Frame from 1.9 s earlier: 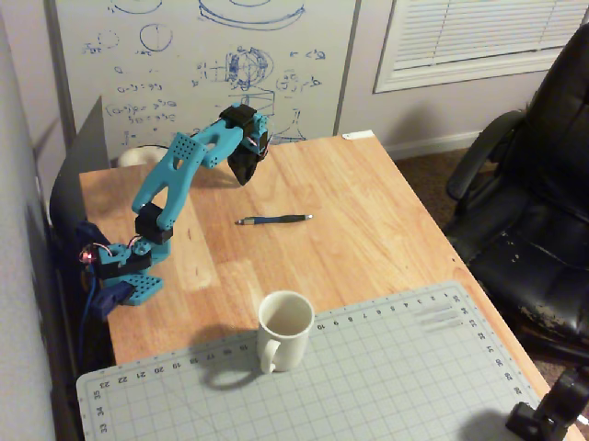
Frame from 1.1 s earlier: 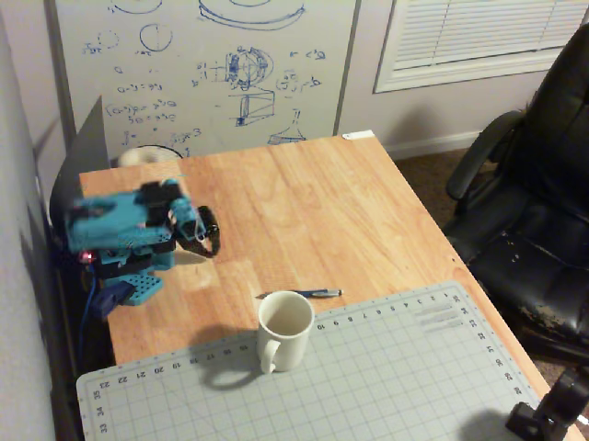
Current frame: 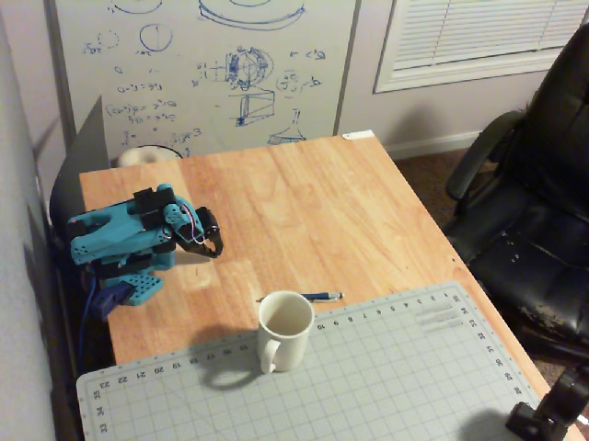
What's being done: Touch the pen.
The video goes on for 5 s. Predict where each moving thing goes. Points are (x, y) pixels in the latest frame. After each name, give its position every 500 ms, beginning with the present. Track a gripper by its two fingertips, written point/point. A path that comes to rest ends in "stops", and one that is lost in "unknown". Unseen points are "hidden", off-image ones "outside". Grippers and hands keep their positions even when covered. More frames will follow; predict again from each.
blue and black pen: (301, 298) (301, 298) (301, 298) (301, 298) (301, 298) (301, 298) (301, 297) (301, 291) (302, 286) stops
black robot gripper: (215, 257)/(220, 255) (225, 235)/(229, 233) (257, 235)/(262, 232) (287, 256)/(292, 254) (297, 281)/(301, 279) (303, 290)/(307, 288) (308, 296)/(312, 295) (310, 290)/(315, 288) (312, 283)/(317, 282) stops

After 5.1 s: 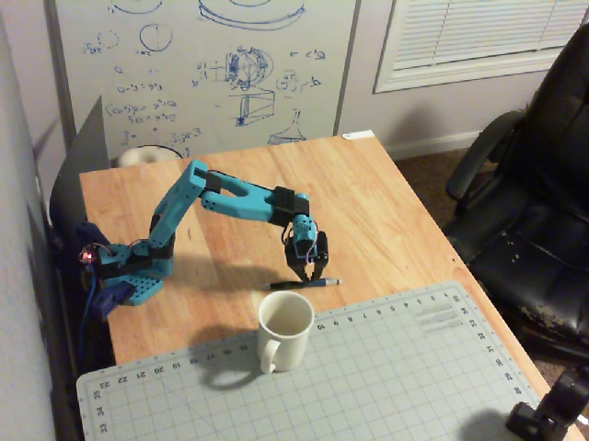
black robot gripper: (306, 284)/(312, 283) (308, 279)/(314, 278) (309, 275)/(315, 274) (308, 273)/(314, 271) (307, 271)/(312, 269) (304, 276)/(309, 274) (300, 277)/(305, 275) (286, 275)/(291, 274) (280, 278)/(286, 276) stops

